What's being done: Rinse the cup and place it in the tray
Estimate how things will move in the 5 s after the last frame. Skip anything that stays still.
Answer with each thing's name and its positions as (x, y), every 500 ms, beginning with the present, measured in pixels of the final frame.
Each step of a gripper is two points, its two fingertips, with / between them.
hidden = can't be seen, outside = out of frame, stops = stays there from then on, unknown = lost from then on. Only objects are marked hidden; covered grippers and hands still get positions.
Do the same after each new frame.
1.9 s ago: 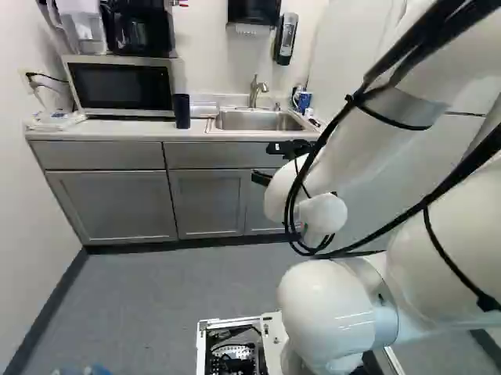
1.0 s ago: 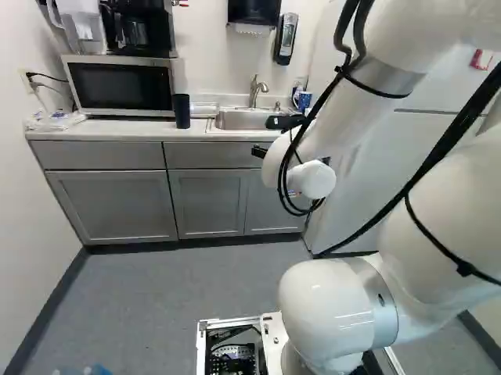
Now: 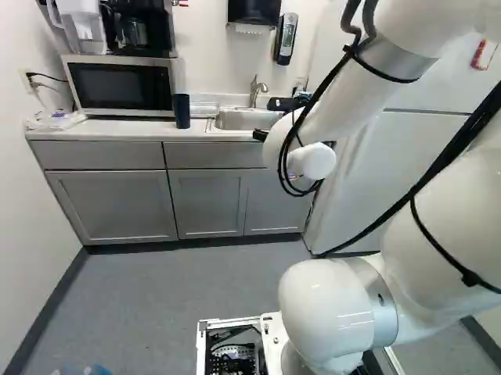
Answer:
black two-finger gripper: (255, 134)/(299, 134) (255, 129)/(301, 129) (256, 124)/(303, 124) (256, 118)/(304, 119) (256, 112)/(305, 113) (256, 105)/(305, 106) (256, 98)/(305, 98) (256, 89)/(304, 91) (256, 81)/(303, 83) (256, 75)/(303, 77) (256, 75)/(303, 77)

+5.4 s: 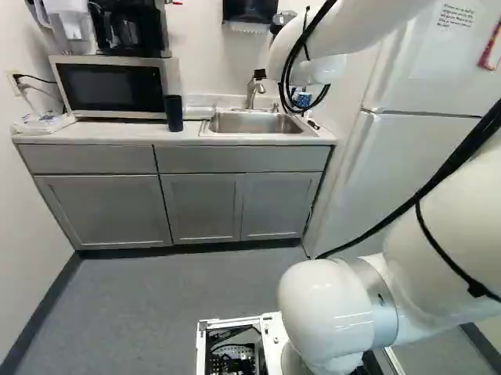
dark blue cup: (174, 113) (174, 115) (175, 117) (188, 119) (197, 122) (198, 126) stops
metal faucet handle: (252, 81) (260, 82) (270, 83) (288, 85) (303, 86) (309, 88) stops
black two-finger gripper: (256, 75)/(303, 77) (256, 75)/(303, 77) (256, 75)/(303, 77) (256, 75)/(303, 77) (256, 75)/(303, 77) (256, 75)/(303, 77) (256, 75)/(303, 77) (260, 78)/(305, 79) (266, 81)/(308, 83) (271, 85)/(311, 86) (276, 87)/(313, 88)

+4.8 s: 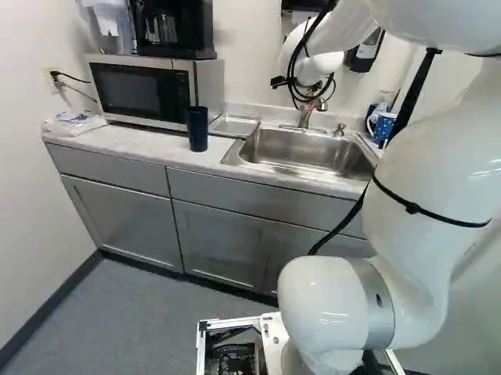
black two-finger gripper: (274, 87)/(312, 88) (278, 87)/(315, 88) (280, 86)/(316, 87) (281, 85)/(316, 86) (281, 82)/(317, 84) (277, 83)/(313, 84) (269, 87)/(306, 89) (261, 98)/(301, 99) (267, 114)/(306, 114) (272, 129)/(312, 129) (286, 131)/(327, 134)

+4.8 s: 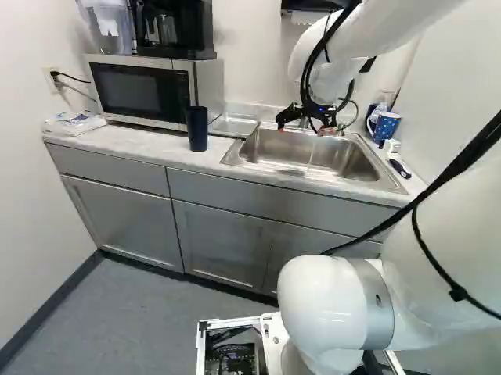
black two-finger gripper: (281, 130)/(321, 132) (294, 133)/(336, 136) (296, 133)/(337, 136) (285, 131)/(326, 134) (273, 131)/(314, 133) (260, 132)/(301, 132) (247, 133)/(287, 131) (233, 133)/(273, 130) (220, 133)/(258, 129) (205, 134)/(244, 128) (189, 135)/(229, 127)

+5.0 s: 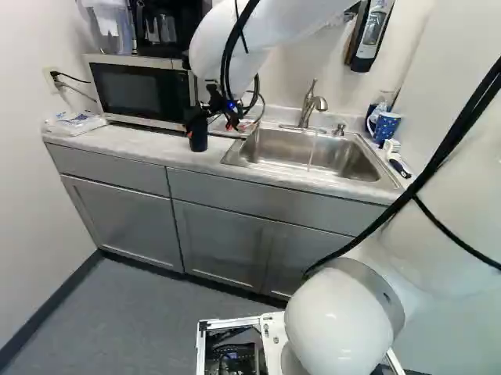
black two-finger gripper: (189, 135)/(229, 127) (188, 138)/(226, 129) (186, 140)/(223, 131) (182, 139)/(220, 131) (179, 136)/(217, 129) (177, 133)/(215, 127) (177, 130)/(216, 125) (178, 127)/(216, 122) (176, 123)/(215, 120) (176, 123)/(212, 120) (185, 123)/(205, 120)

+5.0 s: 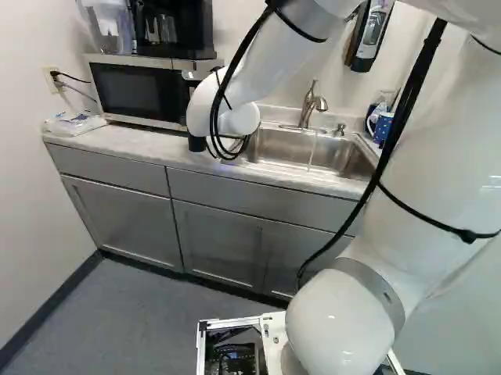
dark blue cup: (196, 128) (196, 128) (196, 128) (196, 128) (196, 128) (197, 128) (203, 123) (215, 111) (227, 102) (239, 101) (250, 101)
black two-finger gripper: (185, 123)/(205, 120) (184, 123)/(206, 120) (176, 123)/(212, 120) (175, 129)/(213, 124) (178, 132)/(212, 127) (187, 131)/(207, 128) (193, 126)/(212, 123) (204, 113)/(224, 111) (217, 104)/(236, 103) (229, 102)/(248, 102) (241, 102)/(260, 102)

